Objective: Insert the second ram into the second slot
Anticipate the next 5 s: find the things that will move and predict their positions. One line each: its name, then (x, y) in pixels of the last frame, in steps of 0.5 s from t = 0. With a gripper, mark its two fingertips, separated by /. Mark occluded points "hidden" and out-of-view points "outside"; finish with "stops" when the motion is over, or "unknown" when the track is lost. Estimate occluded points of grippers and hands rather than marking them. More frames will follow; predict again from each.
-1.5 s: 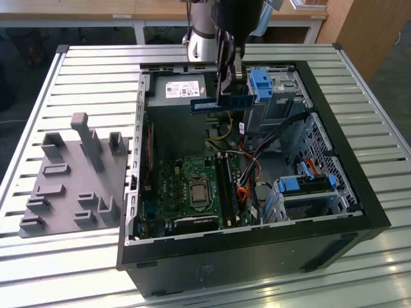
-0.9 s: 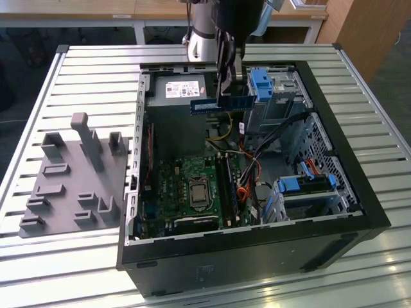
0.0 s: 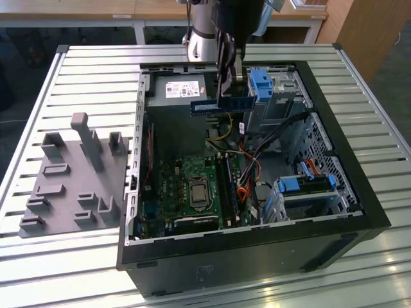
black robot gripper: (223, 107)/(223, 105) (224, 108)/(223, 105) (224, 108)/(223, 106) (224, 109)/(223, 107) (224, 110)/(223, 107) (224, 111)/(223, 108) (224, 112)/(224, 109) (225, 113)/(224, 110) stops

